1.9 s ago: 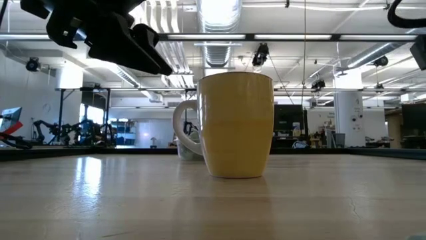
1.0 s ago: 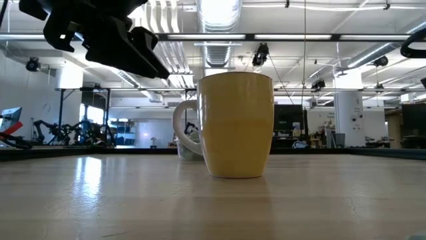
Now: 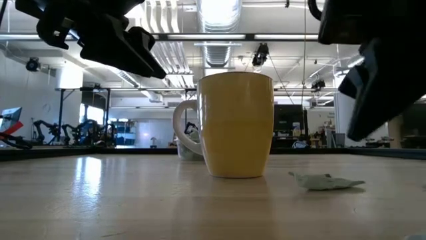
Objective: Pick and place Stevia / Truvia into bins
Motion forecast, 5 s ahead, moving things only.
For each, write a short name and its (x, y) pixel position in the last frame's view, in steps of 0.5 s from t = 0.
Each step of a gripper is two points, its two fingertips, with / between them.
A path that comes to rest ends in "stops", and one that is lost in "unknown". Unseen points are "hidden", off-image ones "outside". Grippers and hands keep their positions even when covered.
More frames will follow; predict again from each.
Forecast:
yellow mug: (230, 125) (230, 125) (230, 125) (227, 123) (236, 124) stops
green sweetener packet: (326, 182) (326, 182) (326, 182) (316, 180) stops
green sweetener packet: hidden hidden (411, 177) (411, 177) (414, 179) (420, 179) (422, 175) (423, 174) (389, 130) hidden hidden
robot's left gripper: (163, 77)/(153, 76) (145, 60)/(124, 52) (135, 59)/(111, 48) (97, 23)/(57, 1) (101, 13)/outside (101, 13)/outside (102, 27)/(65, 10) (104, 34)/(69, 18) (103, 39)/(67, 24) (105, 62)/(75, 55) (117, 52)/(92, 44)
robot's right gripper: (356, 137)/(355, 138) outside (384, 208)/(381, 206) (275, 162)/(274, 160) (371, 155)/(368, 153) outside/(423, 148) outside outside (376, 131)/(376, 131) (252, 89)/(252, 89) (219, 104)/(219, 104)

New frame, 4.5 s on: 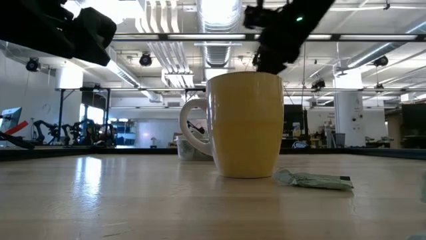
green sweetener packet: (313, 179) (313, 179) (313, 179) (313, 179) (313, 179) (313, 179) (306, 179) (322, 176) (328, 173) (329, 173) (337, 173)
robot's left gripper: (105, 62)/(75, 55) (117, 52)/(92, 44) (128, 36)/(107, 25) (152, 16)/(126, 2) (185, 31)/(162, 26) (171, 45)/(151, 41) (168, 54)/(150, 52) (167, 59)/(149, 58) (166, 60)/(147, 60) (164, 63)/(146, 64) (164, 63)/(146, 64)
robot's right gripper: (252, 89)/(252, 89) (219, 104)/(219, 104) (218, 107)/(219, 109) (253, 84)/(251, 90) (307, 77)/(301, 86) (341, 126)/(327, 132) (328, 185)/(319, 184) (344, 192)/(339, 190) (339, 170)/(334, 167) (343, 177)/(334, 168) (358, 185)/(352, 182)

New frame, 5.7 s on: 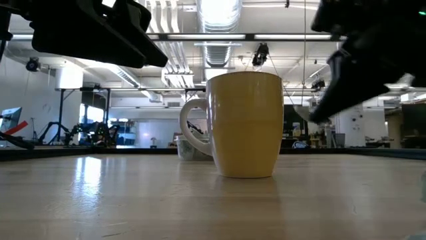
green sweetener packet: (424, 187) (424, 187) (424, 187) (424, 187) (424, 187) (424, 187) (424, 187) (424, 187) (425, 187) (412, 171) (383, 137)
robot's right gripper: (315, 121)/(315, 121) (260, 98)/(260, 98) (233, 101)/(233, 101) (216, 108)/(216, 108) (220, 102)/(221, 106) (282, 85)/(277, 93) (365, 70)/(352, 85) outside outside outside outside

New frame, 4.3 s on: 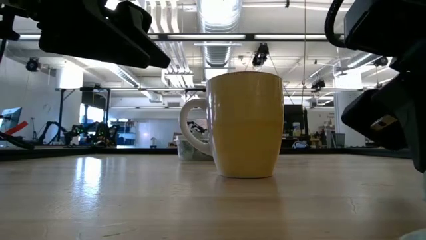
green sweetener packet: (425, 187) (397, 153) (368, 119) (299, 76) hidden hidden hidden hidden hidden hidden hidden
robot's left gripper: (167, 64)/(150, 64) (167, 65)/(150, 64) (167, 65)/(150, 64) (167, 66)/(150, 65) (166, 67)/(149, 68) (166, 67)/(149, 67) (166, 67)/(149, 67) (167, 68)/(151, 68) (167, 69)/(150, 70) (167, 36)/(140, 21) outside
robot's right gripper: outside outside (413, 133)/(413, 133) (292, 55)/(292, 55) (249, 82)/(249, 82) (226, 104)/(226, 104) (224, 114)/(225, 114) (230, 93)/(231, 96) (287, 41)/(276, 52) outside/(355, 5) (377, 70)/(366, 76)

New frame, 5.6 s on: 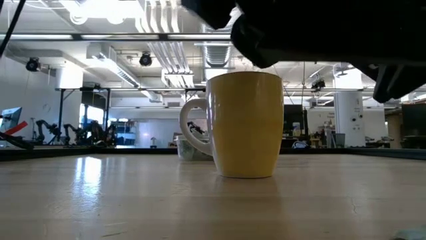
green sweetener packet: (415, 235) (415, 235) (415, 235) (417, 227) (409, 192) (366, 104) (282, 35) hidden hidden hidden hidden
robot's left gripper: outside (382, 55)/(408, 15) (165, 8)/outside (123, 2)/outside (119, 17)/(98, 3) (113, 33)/(92, 26) (120, 30)/(100, 29) (129, 32)/(115, 39) (137, 45)/(134, 53) (138, 62)/(139, 69) (137, 65)/(138, 72)
robot's right gripper: (389, 97)/(380, 100) (404, 86)/(392, 92) outside/(423, 77) outside outside (356, 96)/(356, 96) (271, 41)/(271, 41) (217, 71)/(217, 71) (208, 108)/(208, 108) (201, 135)/(201, 135) (203, 140)/(203, 140)

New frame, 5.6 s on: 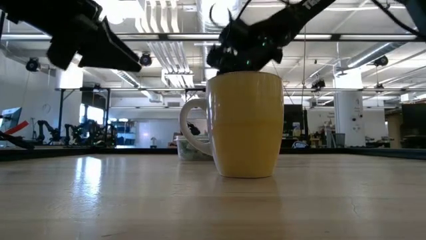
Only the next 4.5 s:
robot's left gripper: (138, 62)/(139, 69) (125, 28)/(133, 32) outside outside (164, 25)/(164, 21) (132, 38)/(129, 32) (130, 57)/(126, 51) (127, 64)/(124, 61) (122, 66)/(119, 62) (116, 59)/(113, 54)
robot's right gripper: (203, 106)/(202, 109) (225, 53)/(223, 57) (245, 35)/(242, 40) (276, 2)/(272, 7) (306, 19)/(301, 24) (315, 31)/(309, 38) (316, 8)/(310, 16) (329, 18)/(320, 25) (336, 22)/(327, 28) (351, 23)/(341, 29)

